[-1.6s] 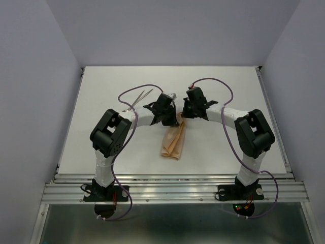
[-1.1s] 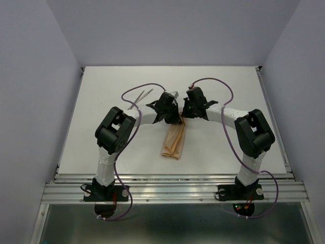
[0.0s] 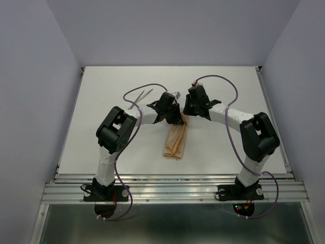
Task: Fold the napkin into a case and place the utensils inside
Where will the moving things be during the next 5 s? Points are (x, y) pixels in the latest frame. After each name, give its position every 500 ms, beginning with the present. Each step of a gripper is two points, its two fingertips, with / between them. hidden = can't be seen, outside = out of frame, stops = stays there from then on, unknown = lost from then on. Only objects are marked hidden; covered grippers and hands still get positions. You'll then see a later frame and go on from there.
robot's left gripper: (184, 123)/(184, 123) (183, 122)/(183, 122) (182, 120)/(182, 120) (183, 121)/(183, 121) (183, 121)/(183, 121) (185, 120)/(185, 120) (186, 120)/(186, 120) (181, 120)/(181, 120) (179, 122)/(179, 122) (180, 122)/(180, 122) (178, 116)/(178, 116)
robot's right gripper: (184, 111)/(186, 111) (185, 113)/(187, 113) (184, 114)/(186, 114) (183, 116)/(186, 116) (185, 115)/(185, 115) (184, 116)/(184, 116) (184, 115)/(184, 115) (184, 115)/(184, 115) (184, 116)/(184, 116) (181, 113)/(188, 114) (187, 124)/(194, 126)

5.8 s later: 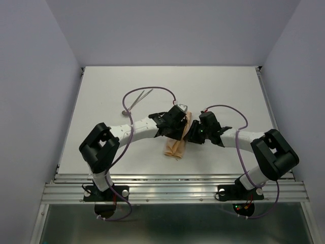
robot's left gripper: (172, 134)/(180, 137) (174, 141)/(180, 144) (174, 145)/(179, 148) (175, 146)/(175, 146) (177, 146)/(177, 146) (182, 145)/(182, 145) stops
robot's right gripper: (183, 139)/(187, 140) (182, 139)/(186, 141) (182, 140)/(186, 142) (183, 145)/(183, 145) (183, 145)/(183, 145) (182, 145)/(182, 145) (182, 145)/(182, 145) (184, 143)/(190, 147) (186, 141)/(191, 146) (185, 139)/(189, 145) (182, 137)/(186, 142)

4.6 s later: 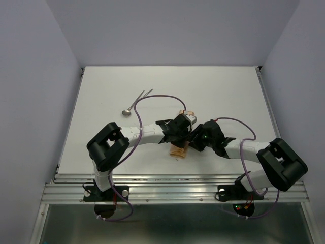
robot's right gripper: (183, 138)/(188, 143) (182, 137)/(186, 142) (182, 136)/(187, 142) (185, 136)/(189, 141) (185, 138)/(187, 140) (186, 140)/(186, 140) (186, 140)/(186, 140) (186, 140)/(186, 140) (185, 139)/(186, 140) (184, 142)/(188, 144) (186, 145)/(186, 145)

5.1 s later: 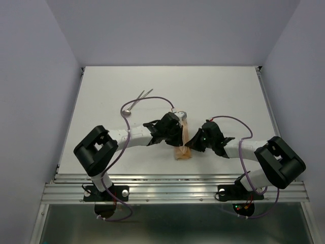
tan folded napkin: (181, 136) (181, 136) (181, 136) (181, 136) (181, 136) (181, 136) (181, 136) (181, 136) (181, 136) (179, 132) (176, 127)
robot's left gripper: (182, 144)/(182, 144) (178, 125)/(178, 125) (178, 130)/(178, 130) (179, 127)/(179, 127) (183, 118)/(183, 118) (181, 123)/(181, 123) (183, 120)/(183, 120) (183, 119)/(183, 119) (181, 123)/(181, 123) (186, 120)/(186, 120) (185, 115)/(185, 115)
robot's right gripper: (186, 145)/(186, 145) (186, 145)/(186, 145) (186, 145)/(186, 145) (186, 145)/(186, 145) (186, 145)/(186, 145) (186, 145)/(186, 145) (186, 145)/(186, 145) (186, 145)/(186, 145) (186, 145)/(186, 145) (184, 144)/(184, 144) (179, 137)/(179, 137)

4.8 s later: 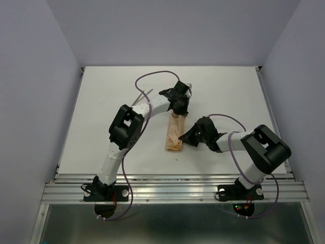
tan folded napkin: (177, 127) (175, 127) (174, 127) (174, 127) (174, 126) (180, 126) (192, 126) (194, 128) (196, 130) (197, 132) (194, 129)
robot's left gripper: (187, 116)/(187, 116) (184, 108)/(184, 108) (172, 116)/(183, 117) (177, 130)/(186, 133) (177, 132)/(182, 134) (180, 131)/(180, 131) (192, 128)/(192, 128) (202, 131)/(202, 131) (199, 132)/(199, 132) (196, 131)/(196, 131) (188, 129)/(190, 129)
robot's right gripper: (180, 139)/(180, 139) (176, 131)/(180, 136) (208, 125)/(215, 131) (215, 129)/(223, 136) (215, 129)/(223, 136) (215, 129)/(223, 137) (219, 128)/(226, 136) (227, 119)/(235, 127) (227, 120)/(235, 128) (225, 121)/(234, 129) (223, 123)/(232, 130)

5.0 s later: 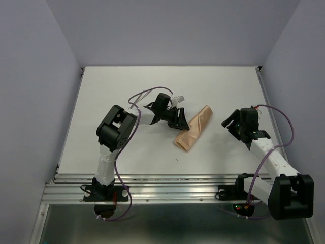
robot's left gripper: (185, 129)/(189, 129) (176, 117)/(176, 117) (185, 137)/(185, 137) (179, 140)/(179, 140) (179, 133)/(179, 133) (177, 132)/(177, 132) (167, 117)/(167, 117) (138, 96)/(146, 95) (128, 100)/(135, 100) (131, 100)/(136, 100) (131, 100)/(136, 99)
robot's right gripper: (223, 123)/(231, 130) (217, 124)/(218, 125) (203, 117)/(203, 117) (201, 115)/(201, 115) (201, 109)/(201, 109) (200, 109)/(200, 109) (194, 112)/(194, 112) (185, 126)/(185, 127) (187, 128)/(188, 128) (188, 129)/(189, 129) (190, 132)/(190, 132)

